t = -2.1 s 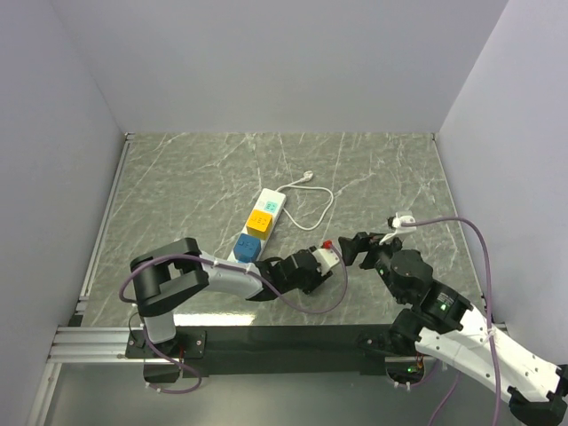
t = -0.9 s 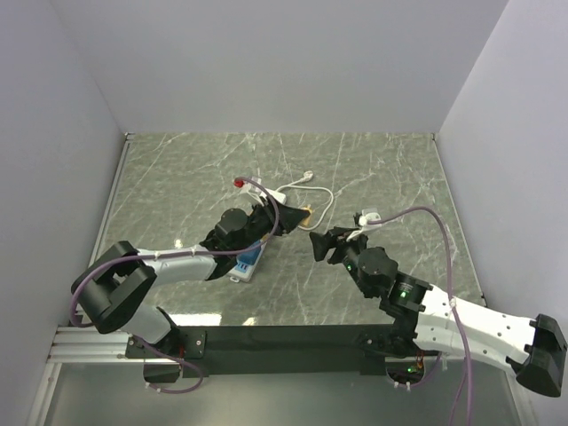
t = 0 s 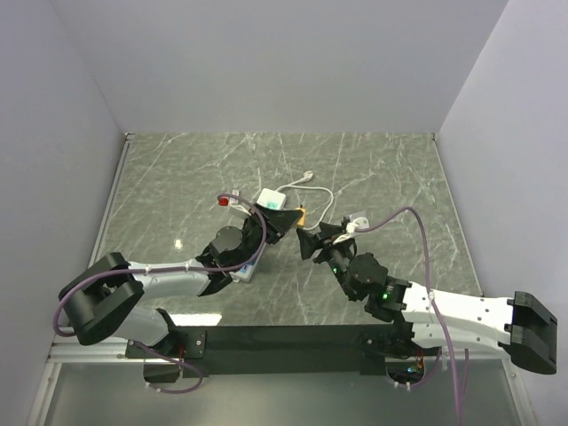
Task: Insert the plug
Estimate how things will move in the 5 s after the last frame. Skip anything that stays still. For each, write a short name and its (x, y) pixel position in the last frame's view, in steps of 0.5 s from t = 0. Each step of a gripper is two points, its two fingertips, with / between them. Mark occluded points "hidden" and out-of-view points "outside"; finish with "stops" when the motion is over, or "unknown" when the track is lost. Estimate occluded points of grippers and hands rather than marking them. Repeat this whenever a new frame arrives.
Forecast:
small orange plug: (300, 217) (301, 219) (302, 221) (304, 218) (306, 215) (310, 211) (317, 203) (324, 195) (324, 198) stops
robot's left gripper: (296, 215)/(301, 211) (299, 217)/(302, 213) (300, 219)/(303, 215) (297, 217)/(299, 213) (294, 224)/(299, 213) (274, 222)/(280, 213) (254, 205)/(281, 204) (246, 210)/(276, 214) (245, 214)/(270, 218) (260, 222)/(260, 222) (248, 222)/(259, 225)
robot's right gripper: (298, 228)/(319, 222) (293, 229)/(314, 223) (290, 227)/(308, 221) (291, 224)/(304, 219) (299, 220)/(311, 217) (313, 215)/(323, 213) (320, 199)/(330, 196) (321, 200)/(331, 196) (322, 201)/(332, 197) (319, 206)/(328, 202) (319, 206)/(329, 202)

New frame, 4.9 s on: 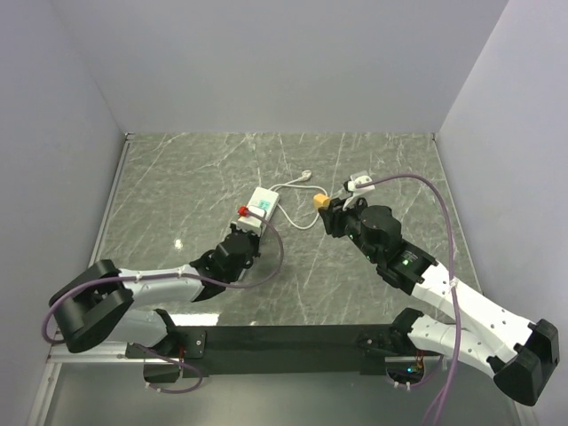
small orange plug: (321, 201) (319, 196) (319, 192) (320, 199) (320, 220) (324, 241) hidden hidden hidden hidden hidden
white power strip with blue and yellow cubes: (251, 233) (251, 233) (251, 233) (265, 239) (285, 253) (294, 265) (297, 270) (297, 272) (296, 272) (296, 272) (286, 268)
robot's left gripper: (255, 226)/(260, 227) (235, 211)/(265, 218) (237, 213)/(266, 221) (257, 219)/(274, 229) (289, 238)/(300, 254) (298, 248)/(307, 266) (303, 253)/(312, 271) (298, 254)/(308, 274) (274, 240)/(296, 264) (260, 258)/(282, 273) (272, 295)/(287, 313)
robot's right gripper: (320, 208)/(330, 204) (317, 201)/(326, 197) (317, 198)/(326, 194) (317, 203)/(326, 199) (318, 225)/(327, 222) (324, 244)/(333, 240) (329, 252)/(338, 248) (336, 244)/(345, 240) (344, 237)/(354, 234) (342, 245)/(352, 243) (337, 247)/(346, 245)

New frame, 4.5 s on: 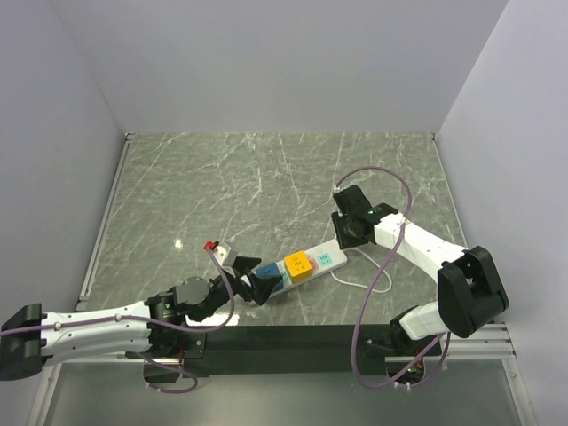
small orange plug: hidden hidden hidden (314, 258) (298, 265) hidden hidden hidden (287, 242) stops
white power strip with blue and yellow cubes: (296, 272) (285, 268) (275, 264) (261, 257) (262, 235) (269, 226) stops
robot's left gripper: (261, 260)/(281, 275) (273, 296)/(288, 314) (261, 297)/(283, 309) (240, 269)/(265, 272) (242, 255)/(269, 258) (237, 245)/(263, 247) (224, 244)/(250, 245) stops
robot's right gripper: (342, 245)/(351, 243) (337, 247)/(346, 245) (332, 249)/(341, 246) (315, 262)/(324, 259) (297, 273)/(305, 270) (291, 240)/(300, 235) (286, 245)/(293, 239) (282, 245)/(289, 240) stops

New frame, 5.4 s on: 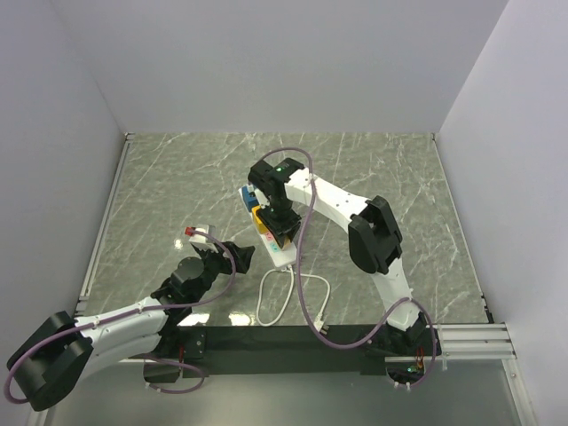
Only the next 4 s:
robot's left gripper: (228, 242)/(253, 246) (228, 242)/(253, 245) (229, 242)/(253, 246) (229, 243)/(253, 247) (229, 244)/(253, 248) (229, 244)/(253, 248) (225, 244)/(250, 246) (208, 227)/(236, 223) (186, 220)/(215, 209)
robot's right gripper: (281, 247)/(289, 242) (281, 246)/(289, 241) (281, 245)/(289, 241) (278, 238)/(286, 234) (277, 237)/(284, 232) (276, 237)/(284, 232) (274, 231)/(289, 224) (286, 212)/(310, 203) (343, 203)/(371, 202)

